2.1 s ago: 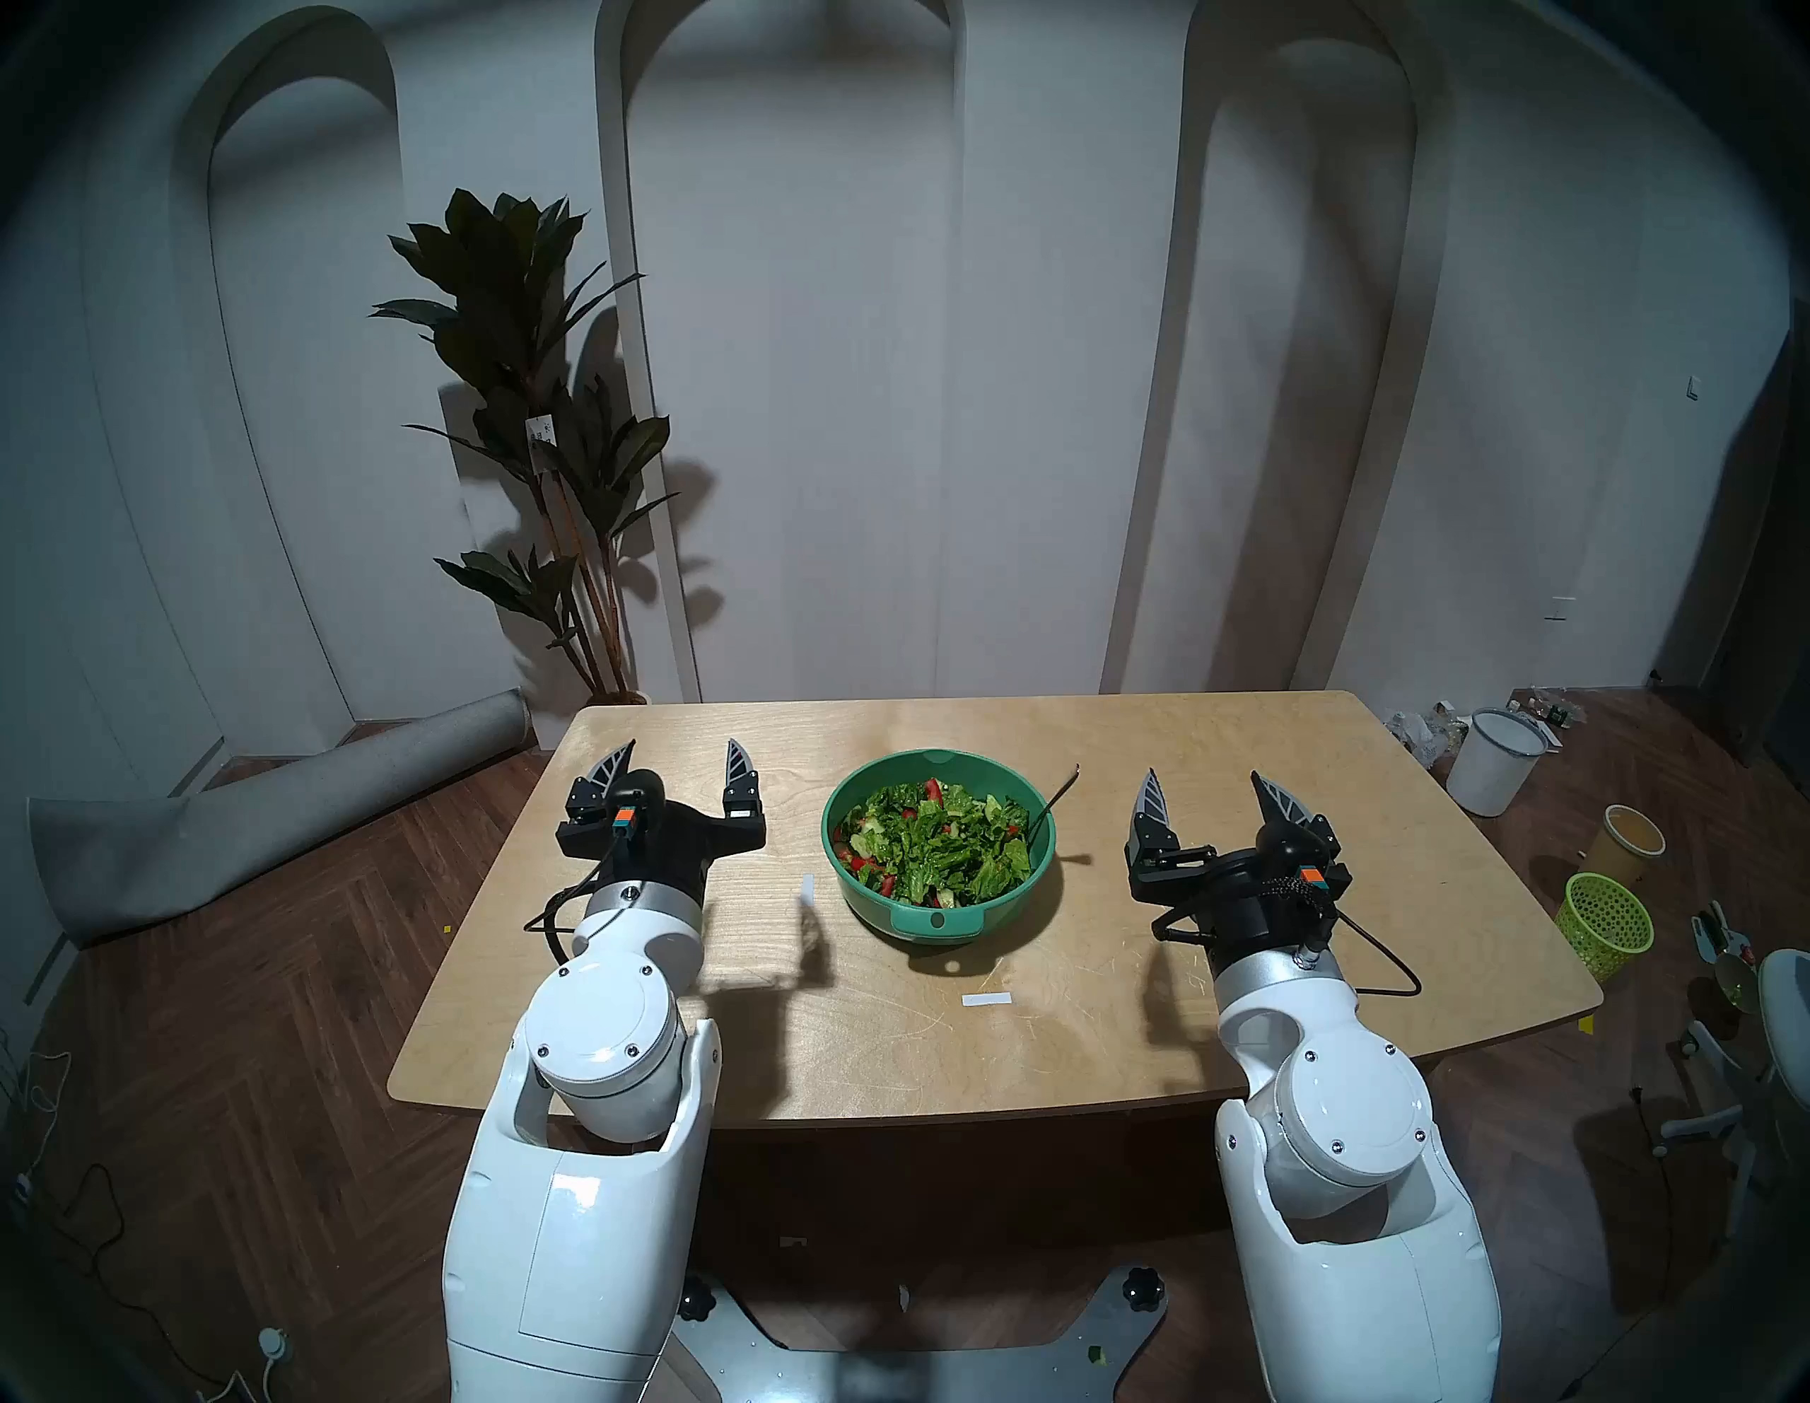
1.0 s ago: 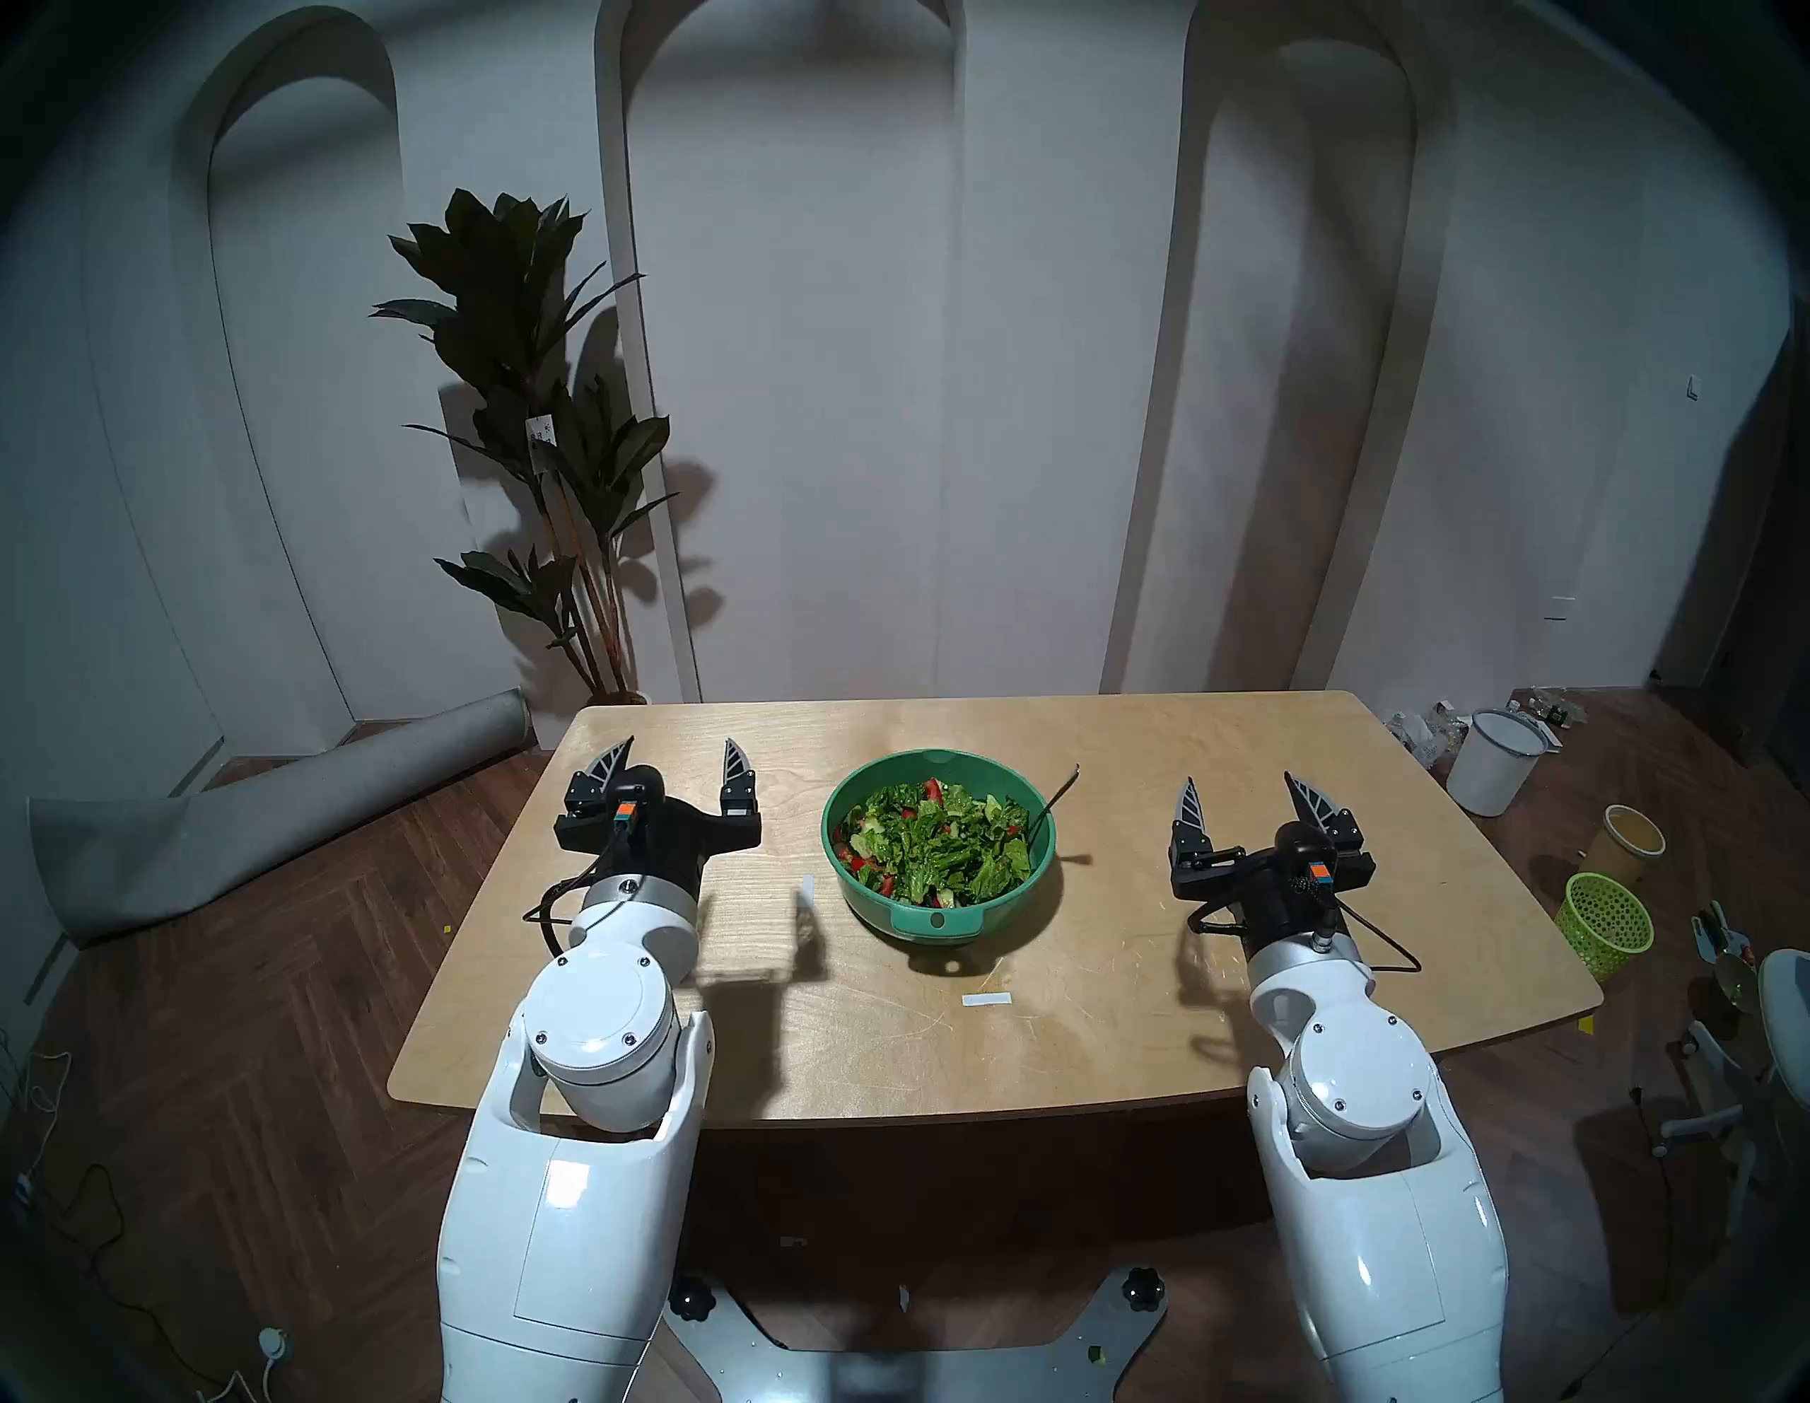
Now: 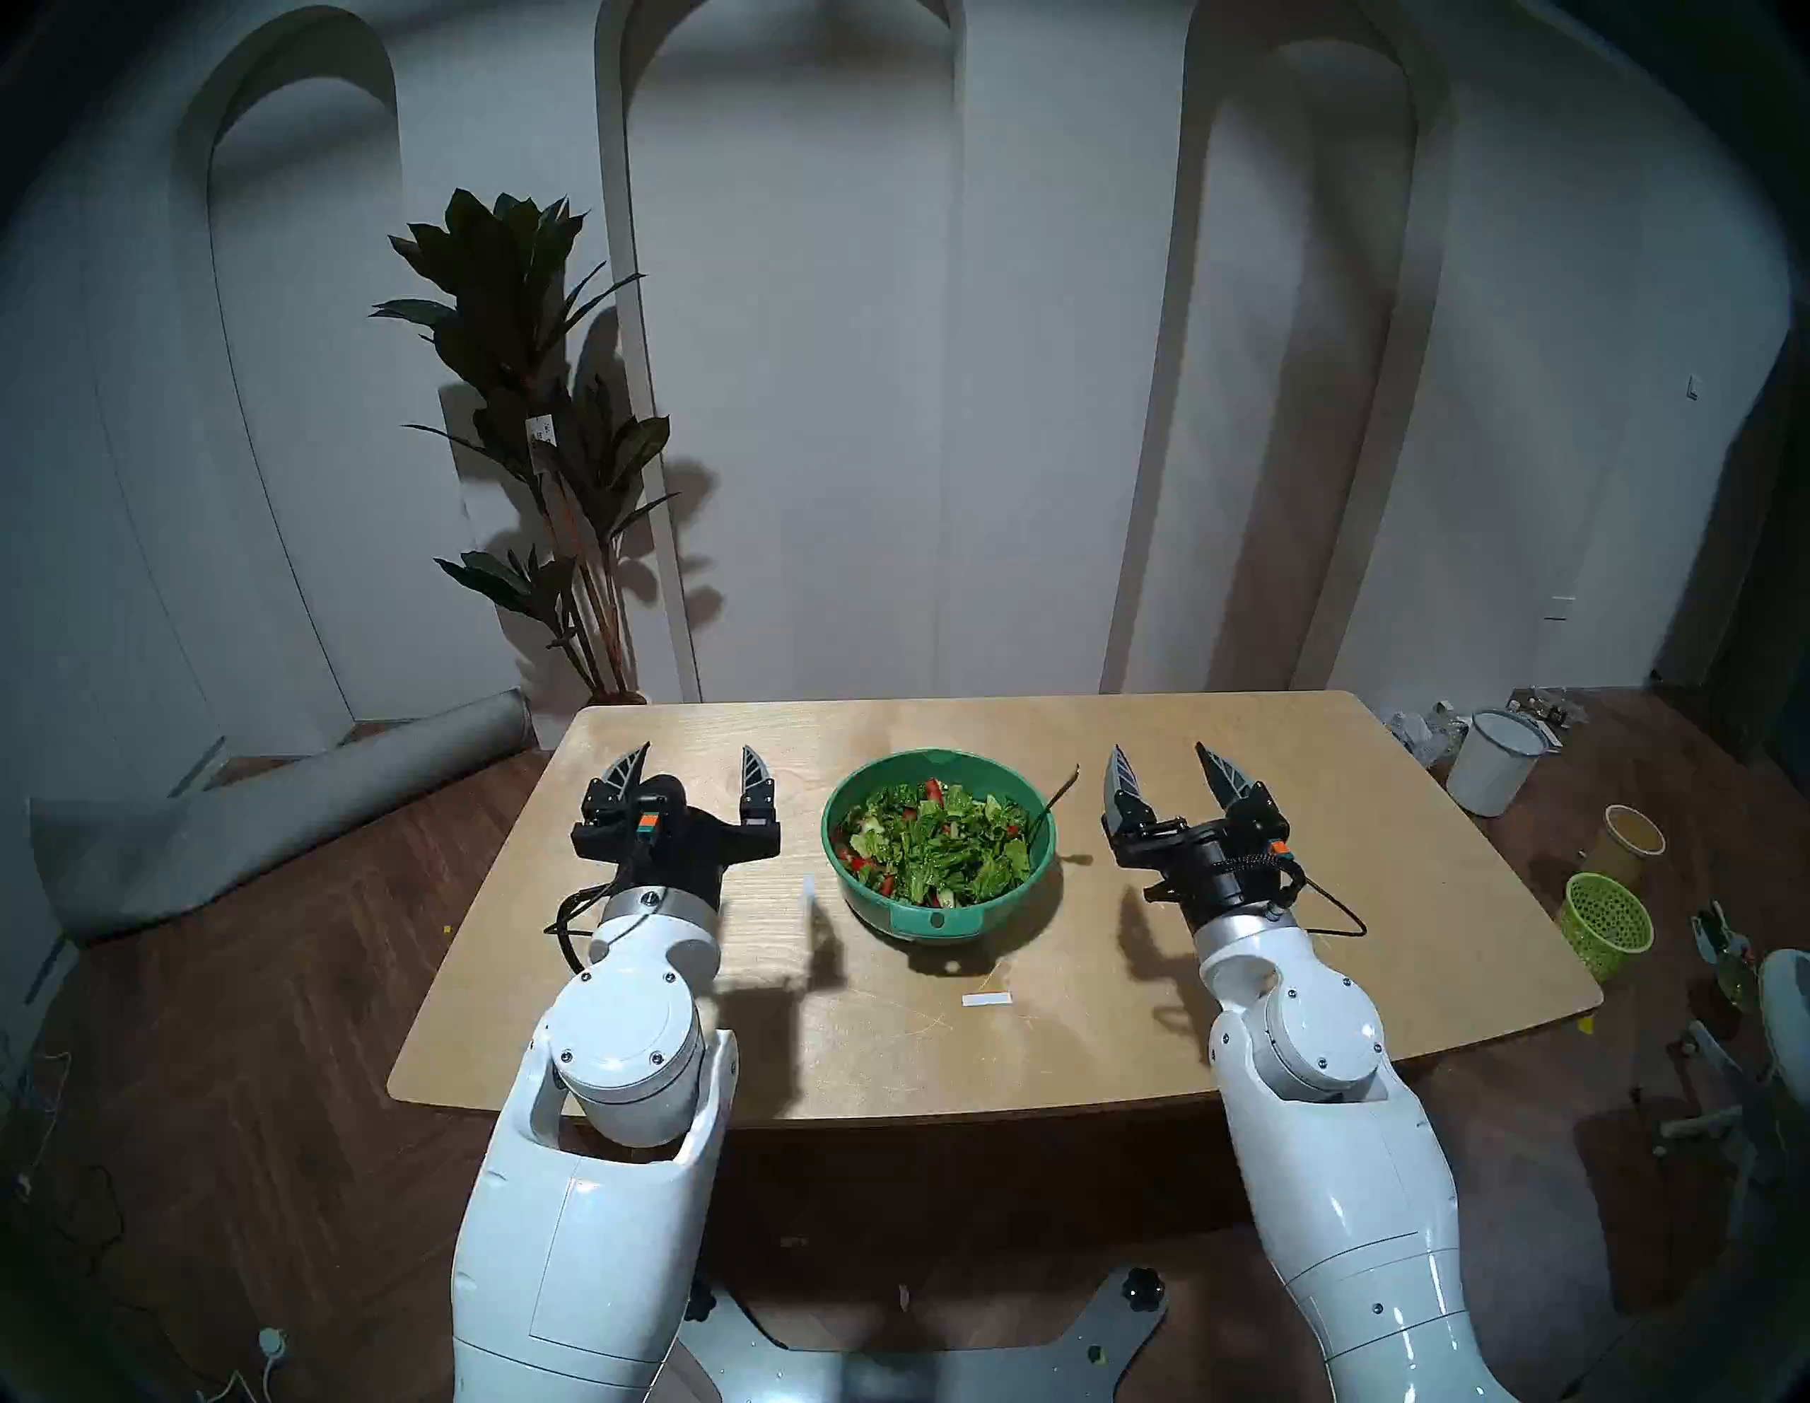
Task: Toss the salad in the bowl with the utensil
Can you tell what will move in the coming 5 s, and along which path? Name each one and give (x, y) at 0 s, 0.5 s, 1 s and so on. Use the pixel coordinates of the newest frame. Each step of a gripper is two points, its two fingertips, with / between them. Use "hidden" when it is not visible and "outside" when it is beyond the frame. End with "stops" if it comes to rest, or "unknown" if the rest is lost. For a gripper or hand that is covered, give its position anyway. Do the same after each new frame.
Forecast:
robot's left gripper: (641, 750)/(737, 750) (643, 752)/(739, 752) (627, 756)/(724, 754) (643, 752)/(738, 753) (673, 751)/(767, 758) (685, 757)/(778, 768) (691, 765)/(784, 774) (691, 767)/(785, 773) (691, 765)/(785, 769) (683, 758)/(777, 761) (672, 757)/(765, 759)
robot's right gripper: (1182, 743)/(1105, 748) (1160, 763)/(1085, 769) (1129, 748)/(1056, 757) (1117, 751)/(1042, 748) (1111, 740)/(1036, 725) (1156, 768)/(1080, 740) (1153, 781)/(1072, 773) (1118, 768)/(1042, 765) (1095, 759)/(1023, 757) (1096, 761)/(1023, 757) (1096, 790)/(1025, 788)

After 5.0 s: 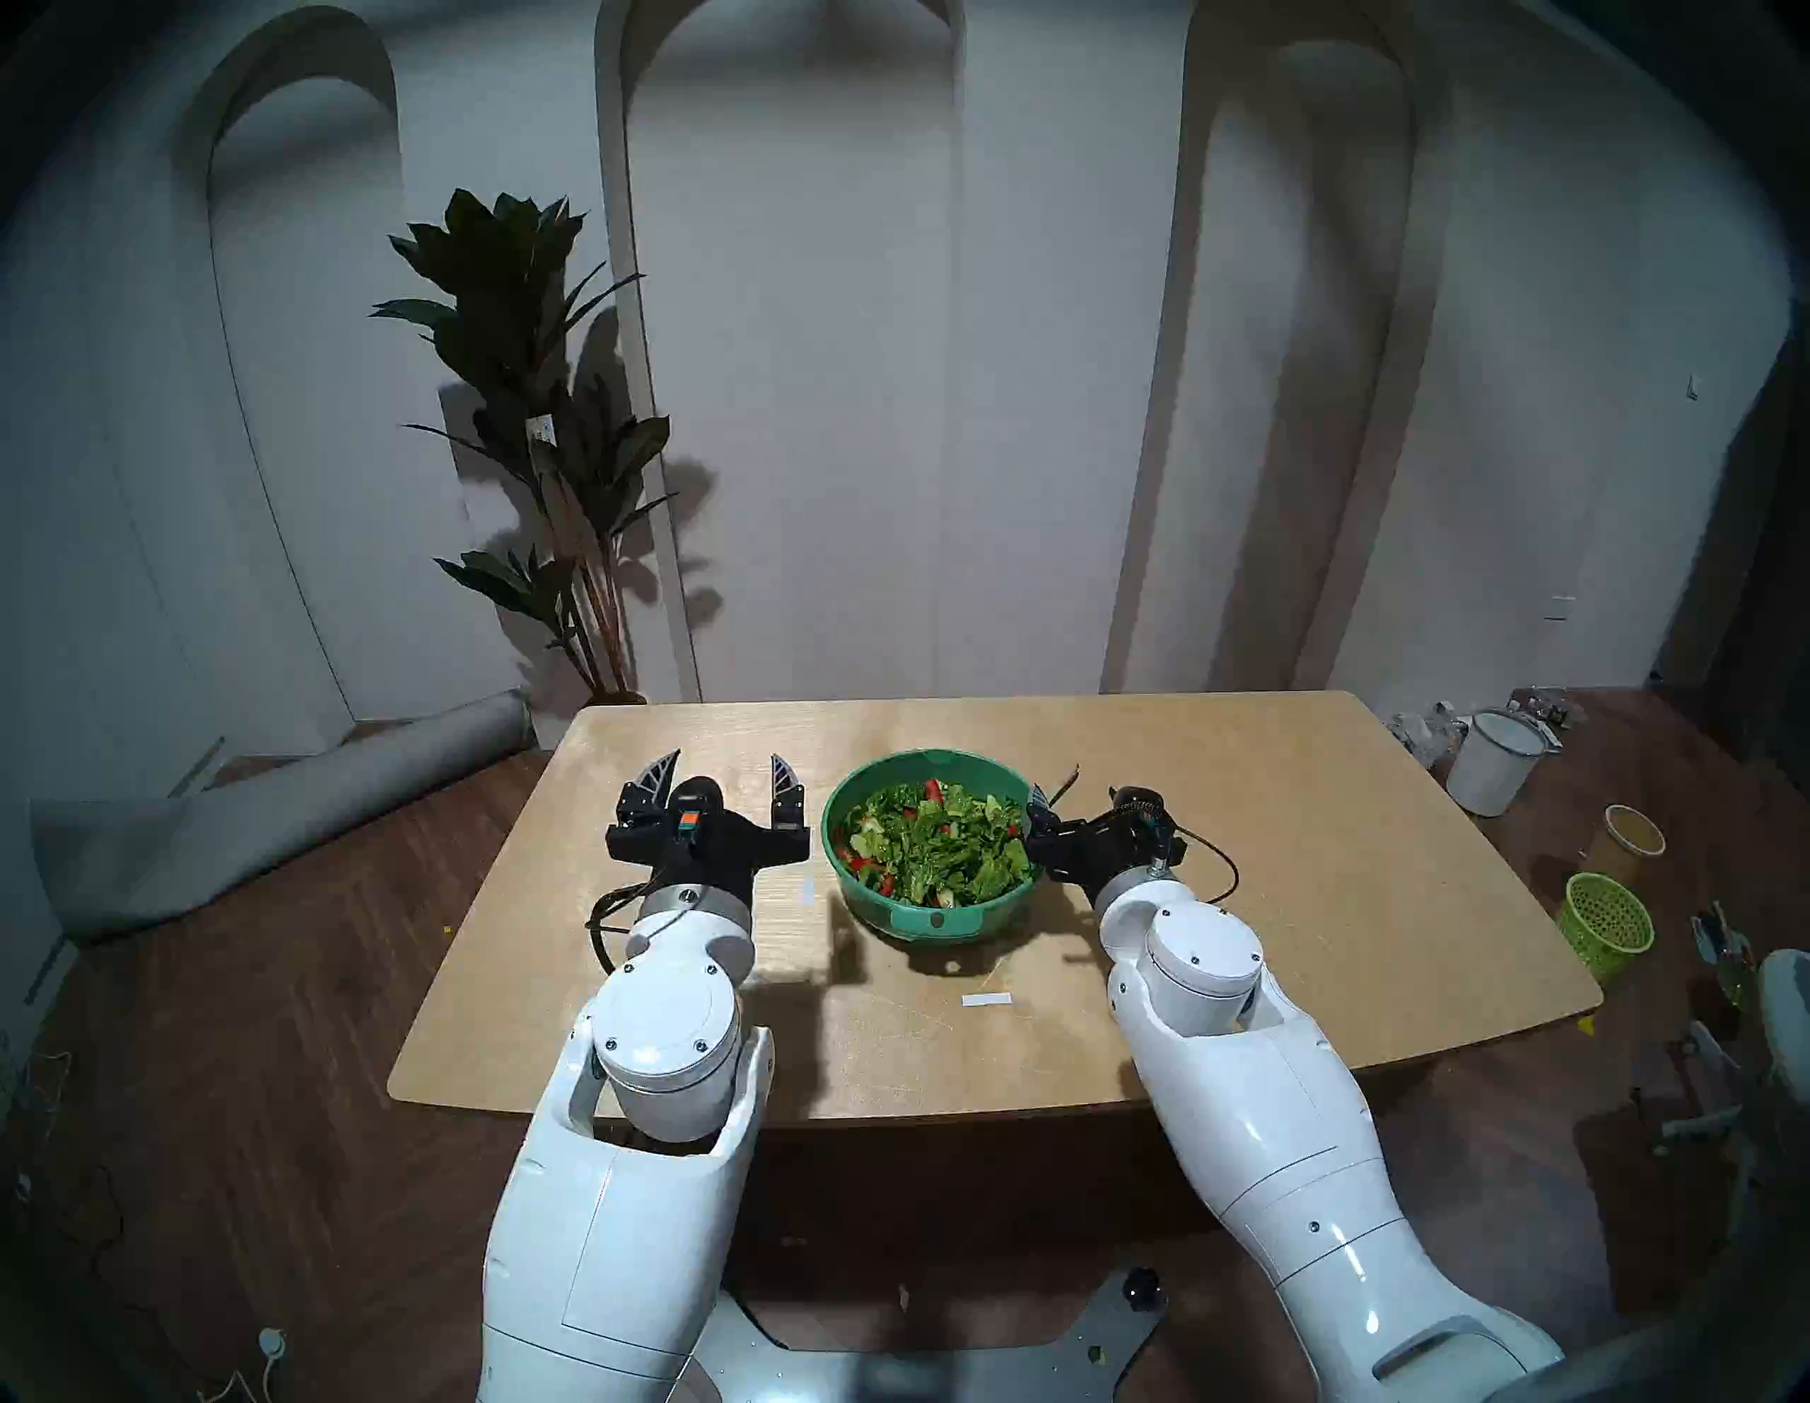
robot's left gripper: (672, 757)/(765, 759) (676, 756)/(769, 758) (680, 754)/(771, 754) (672, 745)/(764, 745) (653, 743)/(744, 741) (643, 739)/(735, 736) (635, 732)/(726, 728) (628, 743)/(716, 733) (697, 722)/(785, 717) (727, 747)/(814, 748) (714, 811)/(794, 810)
robot's right gripper: (1096, 790)/(1025, 788) (1077, 765)/(1007, 767) (1082, 751)/(1012, 753) (1091, 752)/(1019, 752) (1065, 763)/(1040, 763) (1060, 755)/(1057, 755) stops

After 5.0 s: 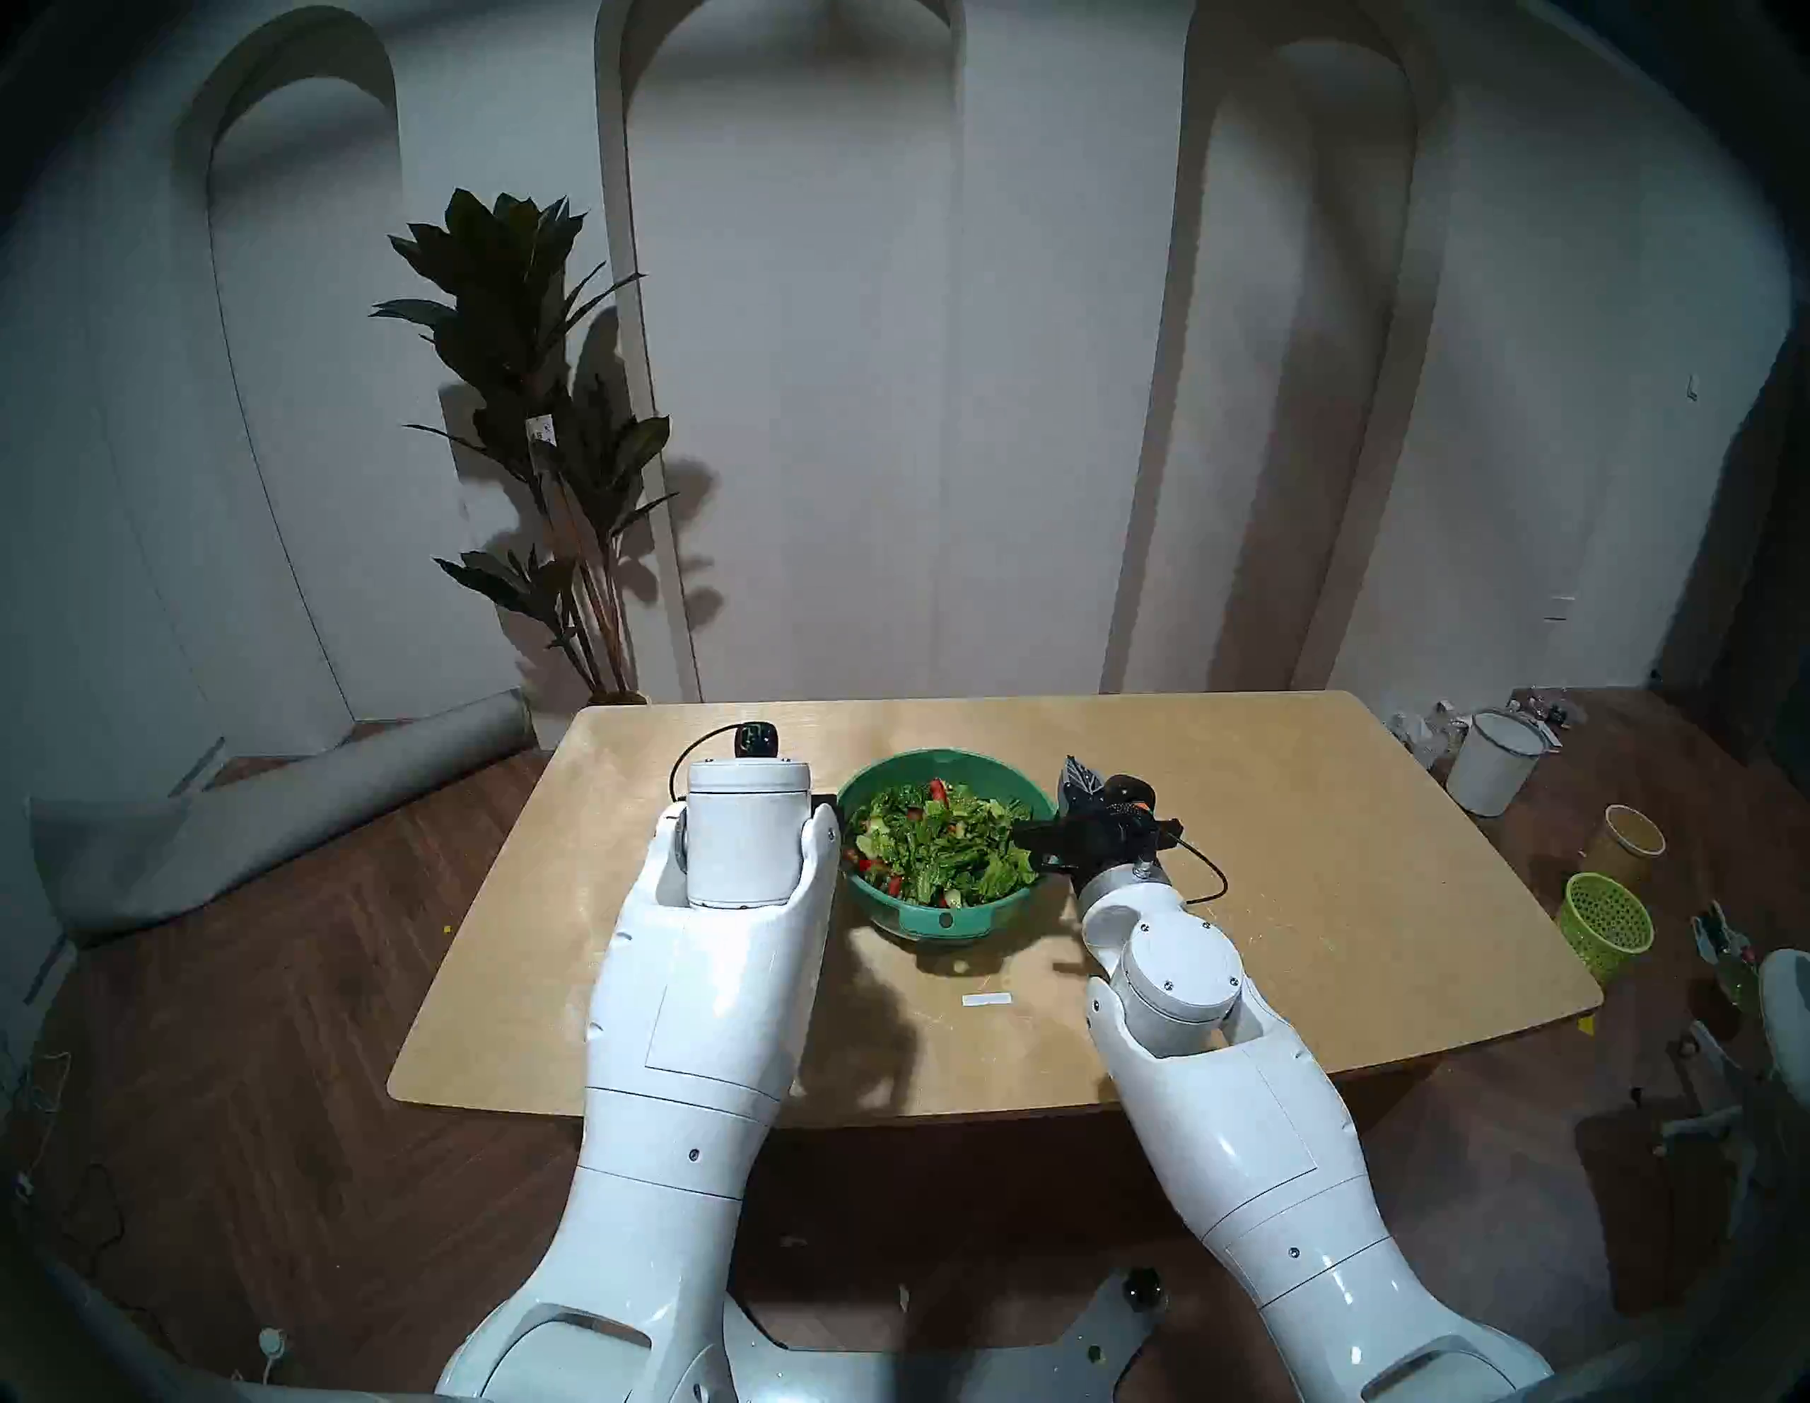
robot's left gripper: (714, 811)/(794, 810) (724, 800)/(804, 793) (731, 791)/(815, 784) (757, 822)/(843, 813) (783, 842)/(868, 831) (795, 860)/(876, 847) (836, 859)/(866, 854) (845, 864)/(872, 859) (860, 868)/(862, 868) (847, 860)/(849, 860) (842, 859)/(845, 858)

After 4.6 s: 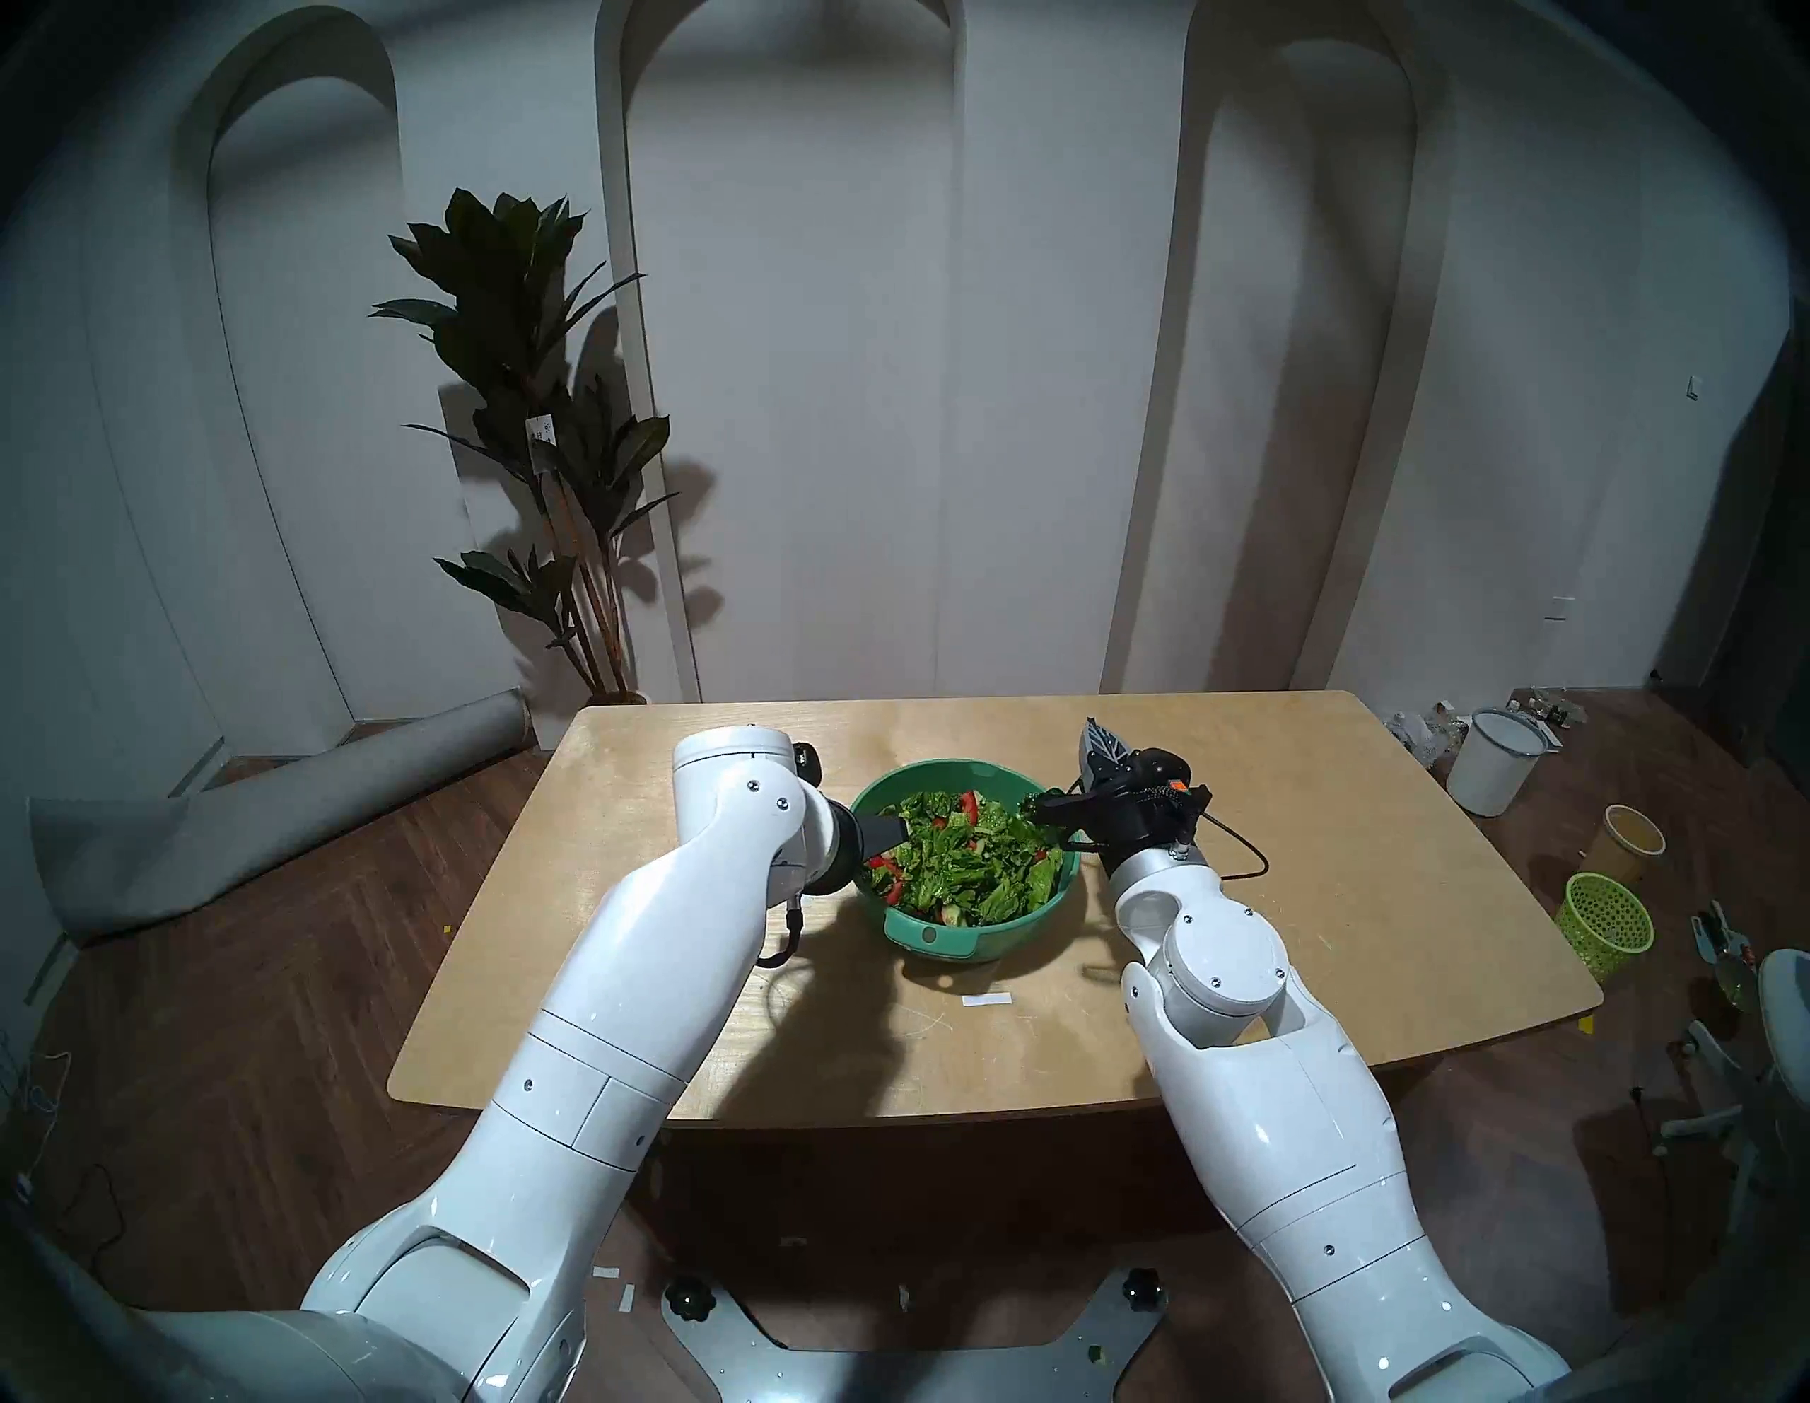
metal spoon: (1041, 803) (1024, 809) (1007, 815) (990, 820) (974, 802) (967, 793) (976, 817) (976, 819) (987, 810) (985, 802) (980, 796)
robot's right gripper: (1076, 724)/(1074, 724) (1072, 752)/(1069, 752) (1036, 770)/(1034, 770) (1016, 767)/(1014, 767) (1006, 743)/(1004, 742) (1000, 745)/(999, 744) (1007, 775)/(1005, 774) (990, 773)/(987, 774) (982, 758)/(980, 760) (998, 732)/(997, 734) (964, 727)/(963, 729)

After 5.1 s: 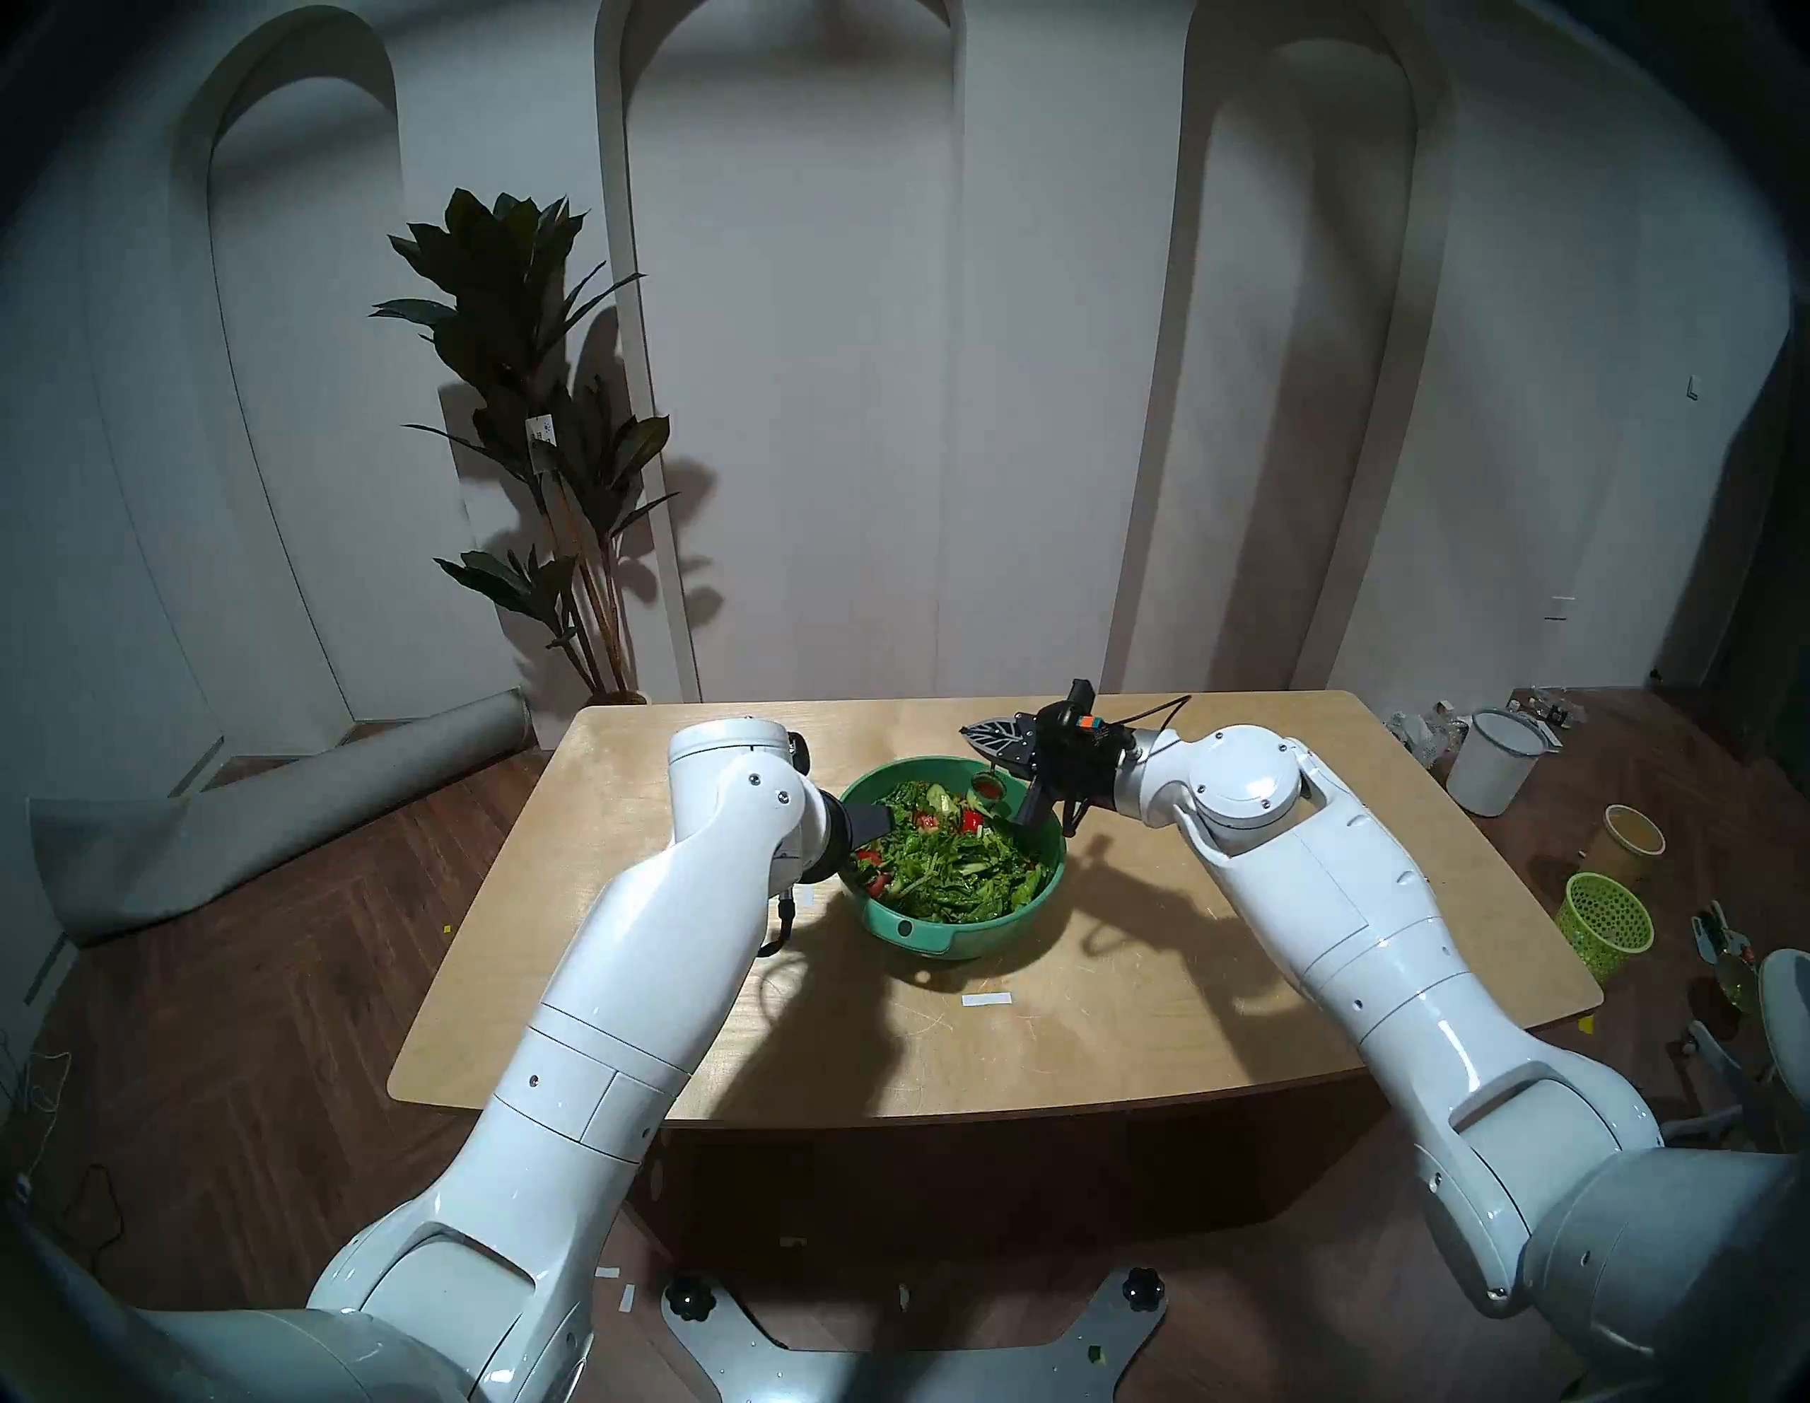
metal spoon: (978, 795) (953, 801) (944, 770) (978, 752) (998, 793) (994, 805) (984, 808) (976, 807) stops
robot's right gripper: (951, 736)/(950, 738) (919, 748)/(918, 750) (910, 704)/(909, 705) (972, 671)/(971, 672) (1008, 724)/(1006, 725) (1005, 757)/(1004, 757) (990, 764)/(988, 763) (1005, 735)/(1004, 735) (940, 740)/(938, 741) (922, 733)/(921, 735) (931, 745)/(930, 748)

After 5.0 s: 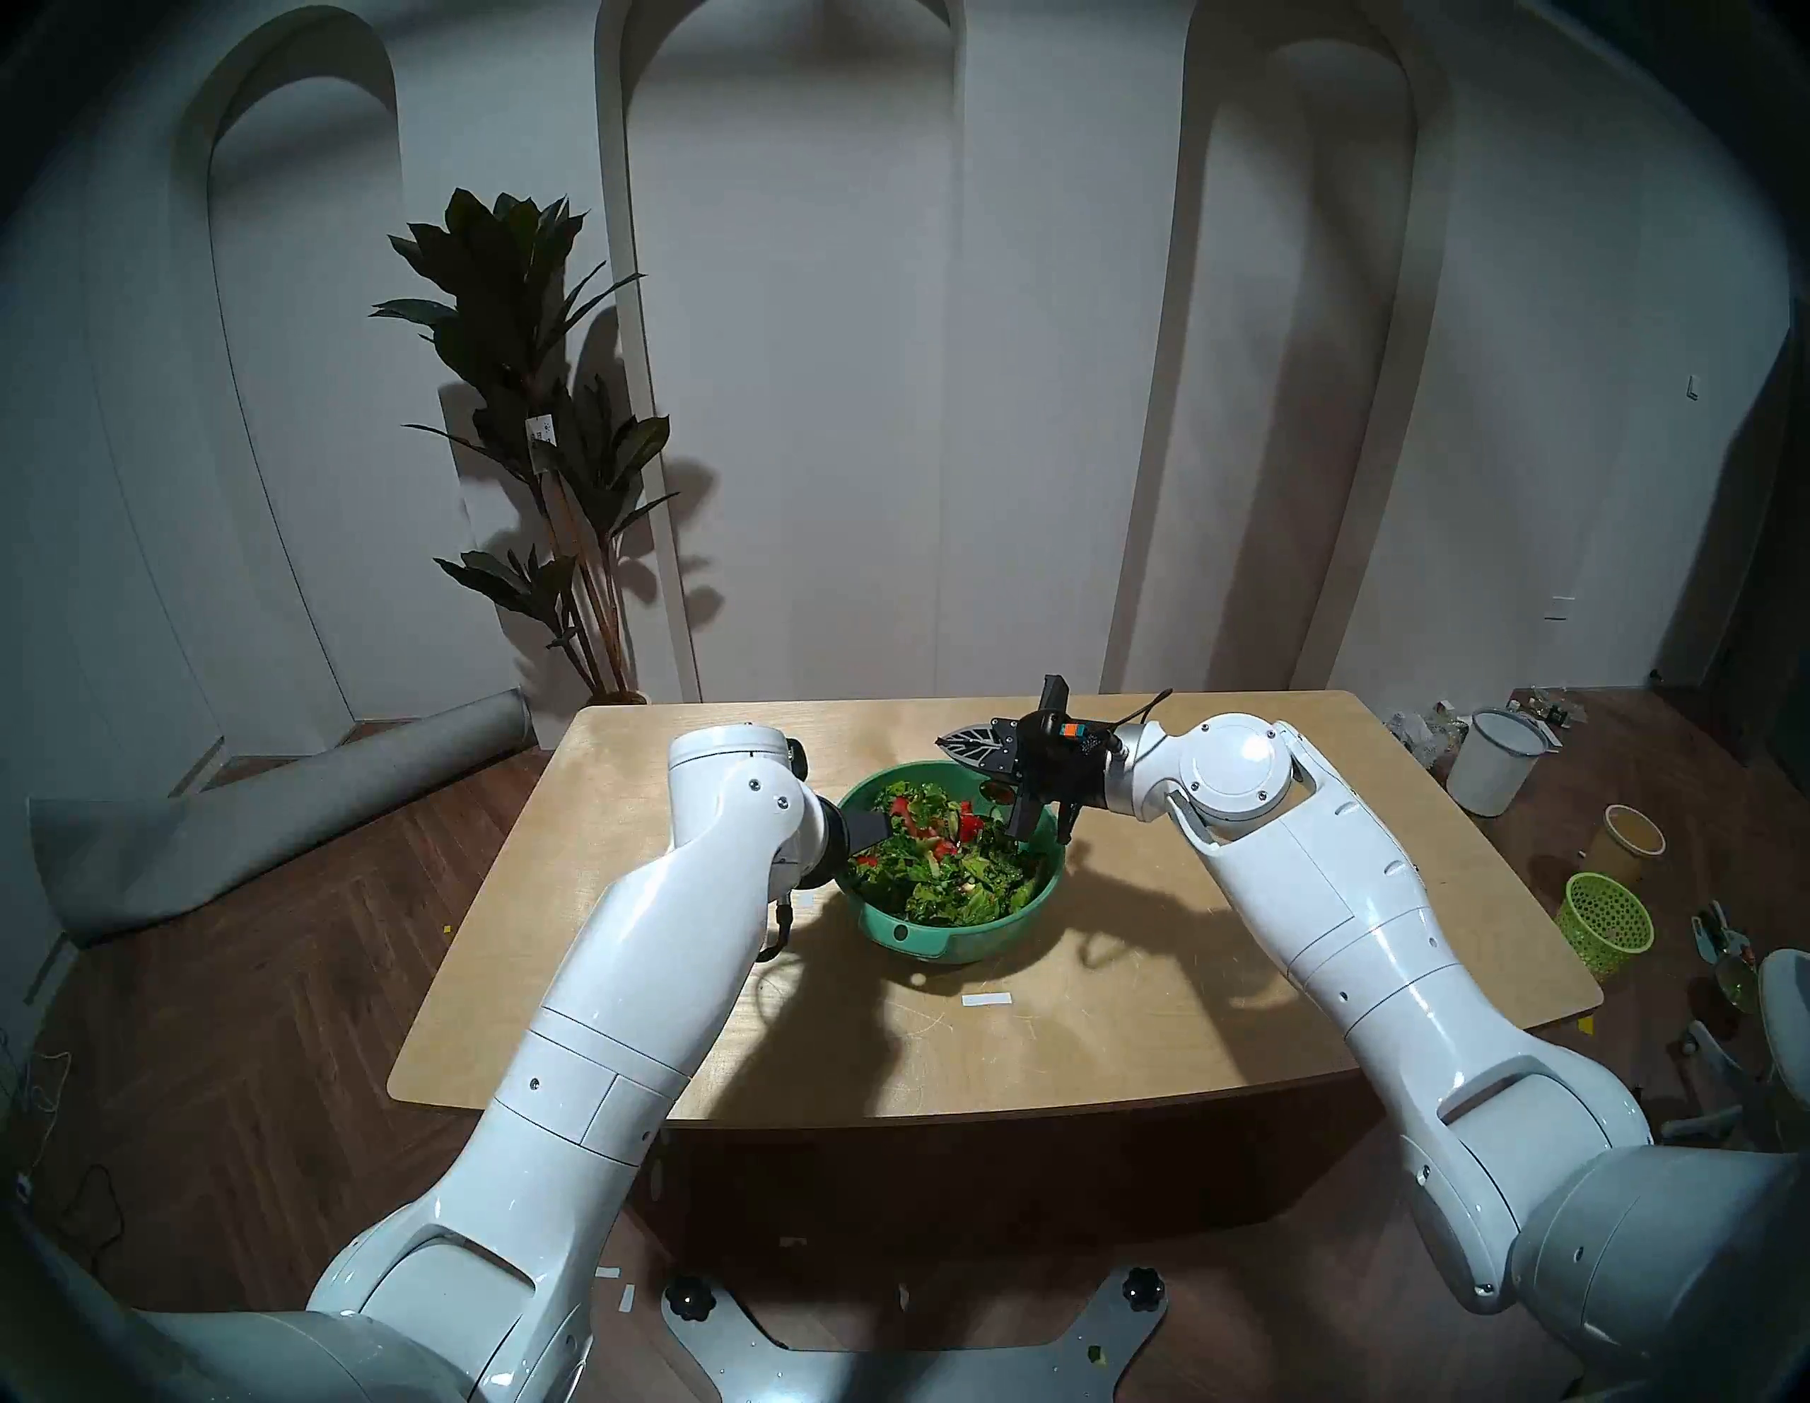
metal spoon: (970, 801) (961, 820) (978, 803) (983, 803) (987, 803) (990, 804) (991, 806) (992, 808) (971, 809) (939, 814) (931, 821)
robot's right gripper: (931, 745)/(930, 748) (922, 770)/(922, 773) (952, 733)/(951, 735) (1027, 688)/(1025, 689) (1003, 732)/(1002, 734) (968, 722)/(966, 724) (986, 720)/(985, 720) (1002, 736)/(1001, 736) (974, 744)/(973, 744) (929, 760)/(928, 760) (933, 765)/(932, 764)

